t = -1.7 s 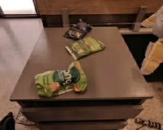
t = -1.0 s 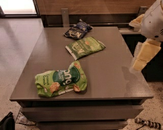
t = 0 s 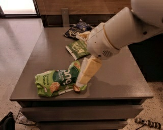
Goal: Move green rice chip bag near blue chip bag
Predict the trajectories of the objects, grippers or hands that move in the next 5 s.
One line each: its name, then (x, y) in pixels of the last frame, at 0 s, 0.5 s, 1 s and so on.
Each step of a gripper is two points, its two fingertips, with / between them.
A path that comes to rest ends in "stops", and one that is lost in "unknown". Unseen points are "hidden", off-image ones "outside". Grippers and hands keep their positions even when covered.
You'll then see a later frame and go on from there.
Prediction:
green rice chip bag: (62, 81) (62, 81) (62, 81) (62, 81) (62, 83) (62, 84) stops
robot gripper: (79, 85)/(76, 37) (69, 90)/(67, 42) (62, 98)/(62, 52) (58, 103)/(60, 65) (57, 101)/(61, 76) (57, 100)/(59, 83) (56, 100)/(59, 86) stops

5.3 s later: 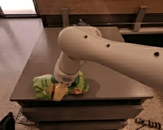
green rice chip bag: (61, 84) (61, 81) (62, 78) (66, 69) (79, 48) (90, 32) (95, 26) (107, 24) (124, 20) (125, 17) (126, 14)
robot gripper: (56, 100)/(59, 86) (56, 96)/(58, 83) (56, 92)/(58, 80) (61, 82)/(62, 70) (73, 61)/(74, 47) (83, 45)/(84, 30) (87, 38)/(88, 24) (99, 35)/(99, 22) (114, 27)/(114, 17) (115, 23)/(115, 14) (116, 19)/(117, 11)

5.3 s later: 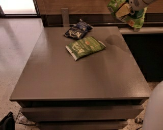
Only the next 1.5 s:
green rice chip bag: (127, 12) (124, 11) (121, 11) (118, 11)
robot gripper: (117, 16)/(117, 9) (114, 16)/(114, 9) (111, 16)/(111, 9) (109, 16)/(110, 9)

